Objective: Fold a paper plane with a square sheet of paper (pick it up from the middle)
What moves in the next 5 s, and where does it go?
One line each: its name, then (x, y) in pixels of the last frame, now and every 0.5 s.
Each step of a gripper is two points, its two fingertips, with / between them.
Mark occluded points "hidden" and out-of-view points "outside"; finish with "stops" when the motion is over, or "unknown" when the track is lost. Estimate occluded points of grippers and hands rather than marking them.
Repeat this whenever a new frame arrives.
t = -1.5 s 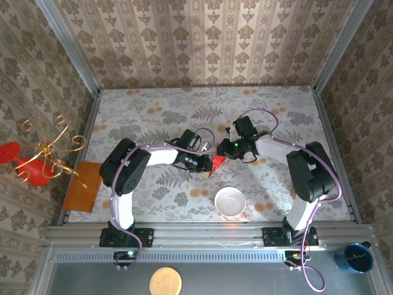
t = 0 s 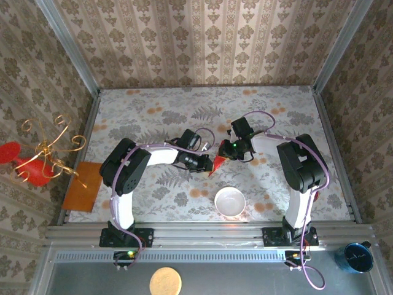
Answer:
robot's left gripper: (211, 171)/(213, 170) (211, 170)/(213, 170) (210, 163)/(212, 163) (219, 163)/(219, 163) (218, 166)/(218, 166) (216, 168)/(217, 168) (212, 172)/(212, 172) (206, 178)/(206, 178) (201, 175)/(201, 175) (212, 169)/(212, 169) (210, 169)/(210, 169)

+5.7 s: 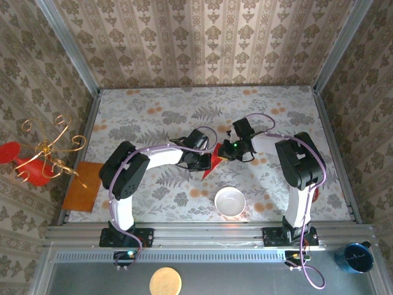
red paper plane: (217, 158) (217, 158) (217, 158) (217, 158) (217, 158) (219, 156) (219, 155) (219, 155) (217, 155) (219, 155) (201, 146)
robot's left gripper: (209, 168)/(209, 168) (208, 169)/(209, 169) (209, 169)/(209, 168) (208, 169)/(209, 169) (209, 168)/(210, 168) (202, 151)/(205, 150) (180, 159)/(193, 156) (175, 165)/(190, 161) (174, 165)/(191, 161) (171, 161)/(189, 155) (167, 155)/(184, 148)
robot's right gripper: (219, 155)/(221, 156) (229, 146)/(231, 147) (225, 143)/(226, 144) (220, 156)/(221, 156) (233, 142)/(234, 143) (231, 140)/(239, 143) (217, 154)/(230, 158) (216, 154)/(228, 158) (222, 158)/(230, 161) (225, 153)/(226, 154) (208, 140)/(208, 140)

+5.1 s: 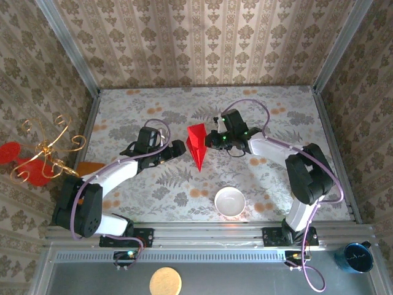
red paper plane: (197, 144) (206, 153) (206, 153) (206, 153) (205, 150) (205, 151) (205, 152) (206, 154) (206, 154) (207, 154) (212, 147)
robot's left gripper: (168, 155)/(184, 148) (183, 154)/(192, 150) (194, 152)/(199, 150) (196, 150)/(196, 150) (191, 150)/(191, 150) (194, 152)/(194, 152) (195, 152)/(195, 151) (196, 151)/(196, 151) (197, 151)/(197, 151) (196, 152)/(198, 151) (182, 150)/(191, 147)
robot's right gripper: (206, 142)/(206, 142) (212, 153)/(213, 153) (213, 153)/(213, 153) (214, 152)/(215, 153) (218, 150)/(219, 150) (220, 143)/(226, 144) (205, 156)/(214, 156) (201, 160)/(212, 160) (201, 159)/(210, 159) (207, 160)/(212, 160) (219, 151)/(220, 151)

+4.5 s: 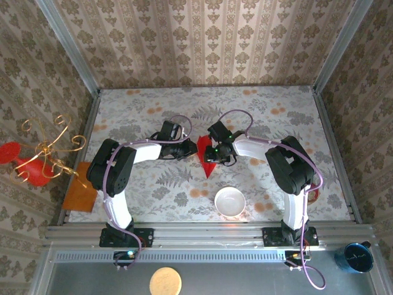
red paper plane: (207, 154) (212, 147) (218, 141) (223, 134) (222, 129) (220, 121) (221, 121) (224, 120) stops
robot's left gripper: (196, 152)/(198, 151) (182, 150)/(191, 147) (178, 153)/(188, 149) (172, 156)/(189, 151) (167, 154)/(186, 149) (167, 154)/(186, 149) (167, 154)/(186, 149) (157, 141)/(178, 137) (123, 139)/(145, 135) (109, 145)/(131, 141) (118, 140)/(139, 140)
robot's right gripper: (207, 160)/(212, 160) (219, 150)/(221, 150) (225, 138)/(228, 138) (225, 141)/(230, 140) (225, 137)/(229, 136) (223, 126)/(230, 126) (223, 126)/(231, 126) (222, 117)/(233, 117) (266, 116)/(287, 121) (283, 141)/(304, 148) (272, 134)/(293, 138)

